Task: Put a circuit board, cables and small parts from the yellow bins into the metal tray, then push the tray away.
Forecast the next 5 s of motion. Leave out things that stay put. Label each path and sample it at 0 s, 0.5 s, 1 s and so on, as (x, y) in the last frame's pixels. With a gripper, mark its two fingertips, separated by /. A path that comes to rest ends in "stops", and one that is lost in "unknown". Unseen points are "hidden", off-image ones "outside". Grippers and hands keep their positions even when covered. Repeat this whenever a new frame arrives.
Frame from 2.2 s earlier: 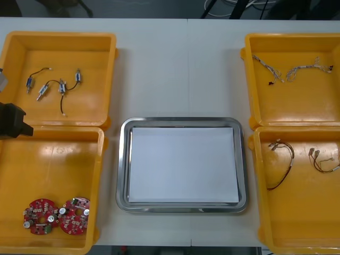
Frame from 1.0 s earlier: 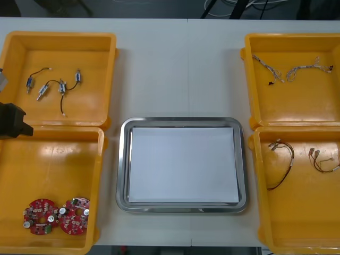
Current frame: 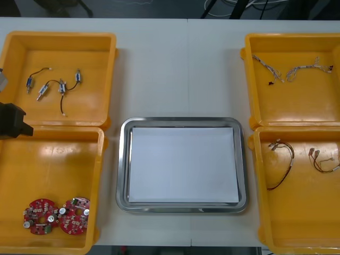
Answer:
robot's left gripper: (30, 134)/(10, 136) (30, 134)/(10, 136) (30, 134)/(10, 136) (30, 134)/(10, 136) (30, 134)/(10, 136) (30, 137)/(10, 140) (23, 160)/(1, 161) (28, 175)/(7, 176) (26, 190)/(6, 191) (24, 204)/(5, 205) (34, 209)/(16, 210)
robot's right gripper: outside outside outside outside outside outside outside outside outside outside (334, 163)/outside

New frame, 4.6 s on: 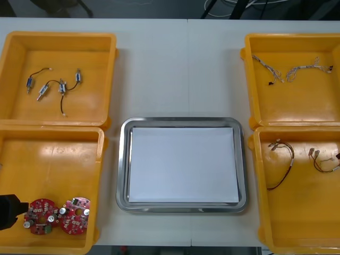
round red circuit board: (41, 216) (41, 216) (41, 216) (41, 216) (41, 216) (40, 217) (40, 214) (40, 209) (38, 195) (39, 184) (42, 177)
red, black and yellow cable: (330, 161) (330, 161) (330, 161) (330, 161) (330, 161) (330, 163) (332, 162) (335, 158) (332, 149) (307, 151) (275, 159)
robot's left gripper: (26, 206)/(7, 207) (33, 213)/(15, 214) (31, 221)/(13, 221) (35, 225)/(17, 225) (35, 222)/(18, 222) (34, 222)/(21, 221) (31, 221)/(26, 221) (31, 215)/(26, 215) (29, 199)/(24, 199) (31, 181)/(25, 181) (34, 182)/(28, 182)
robot's right gripper: (338, 158)/outside (333, 164)/outside (330, 165)/outside (324, 167)/(335, 182) (323, 167)/(335, 181) (328, 173)/(328, 173) (335, 173)/(335, 174) outside outside (323, 155)/(323, 155) (289, 159)/(289, 159)

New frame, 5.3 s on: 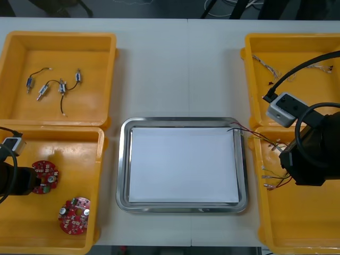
robot's left gripper: (40, 182)/(23, 182) (38, 185)/(20, 184) (41, 172)/(23, 171) (51, 175)/(34, 175) (51, 184)/(34, 184) (53, 189)/(36, 189) (57, 194)/(40, 193) (60, 190)/(43, 189) (58, 191)/(42, 190) (51, 190)/(49, 190) (50, 188)/(48, 188)

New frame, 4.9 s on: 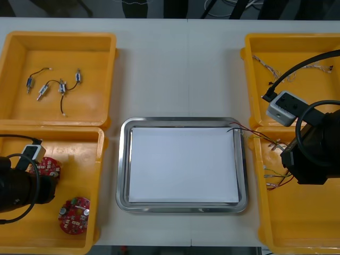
round red circuit board: (44, 173) (41, 163) (45, 152) (69, 144) (99, 145) (130, 152) hidden hidden hidden (150, 178) (150, 178)
red, black and yellow cable: (268, 158) (268, 158) (268, 158) (268, 158) (268, 158) (268, 158) (268, 158) (268, 158) (268, 158) (268, 158) (245, 165)
robot's left gripper: (51, 187)/(49, 187) (41, 180)/(39, 180) (48, 170)/(45, 170) (72, 162)/(69, 162) (104, 165)/(101, 165) (138, 169)/(136, 169) (151, 187)/(149, 186) (155, 195)/(153, 194) (162, 195)/(151, 192) (165, 195)/(148, 191) (156, 185)/(138, 183)
robot's right gripper: (283, 155)/(284, 155) (283, 155)/(284, 155) (283, 155)/(284, 155) (283, 155)/(284, 154) (284, 155)/(284, 154) (284, 155)/(285, 154) (284, 155)/(285, 154) (284, 155)/(285, 154) (284, 155)/(285, 154) (284, 155)/(284, 154) (261, 160)/(261, 160)

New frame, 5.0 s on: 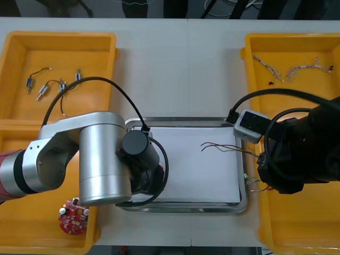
red, black and yellow cable: (245, 165) (220, 175) (210, 178) (208, 180) (205, 176) (205, 173) stops
robot's left gripper: (156, 185)/(138, 183) (140, 151)/(121, 153) (108, 132)/(88, 134) (80, 112)/(61, 115) (61, 112)/(43, 111) (44, 104)/(27, 102) (34, 97)/(16, 96) (44, 91)/(27, 88) (52, 89)/(36, 86) (51, 92)/(35, 90) (54, 91)/(39, 88)
robot's right gripper: (261, 160)/(261, 160) (235, 166)/(235, 166) (223, 169)/(223, 169) (220, 174)/(220, 174) (216, 172)/(216, 170) (216, 178)/(216, 160) (211, 178)/(211, 159) (226, 178)/(229, 158) (237, 148)/(245, 129) (263, 107)/(277, 94) (301, 81)/(321, 74)

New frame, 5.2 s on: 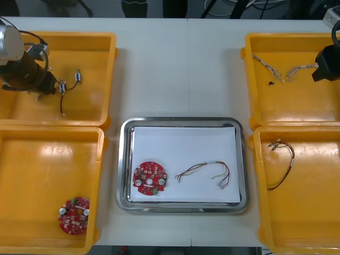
small blue and silver solenoid with wire: (45, 89) (46, 89) (48, 90) (54, 86) (62, 82) (70, 78) (104, 96) hidden hidden hidden hidden
robot's left gripper: (55, 93)/(40, 90) (53, 95)/(43, 93) (52, 95)/(47, 94) (45, 88)/(40, 86) (49, 80)/(43, 78) (69, 84)/(63, 83) (108, 99)/(101, 100) (129, 124)/(123, 124) (142, 132)/(137, 132) (146, 141)/(141, 142) (149, 142)/(137, 143)
robot's right gripper: (314, 79)/(335, 74) (325, 75)/outside (312, 63)/(332, 63) (306, 59)/(324, 61) (301, 60)/(318, 63) (295, 66)/(310, 69) (291, 74)/(307, 79) (290, 75)/(305, 80) (285, 75)/(300, 80) (281, 75)/(296, 80) (283, 76)/(296, 81)

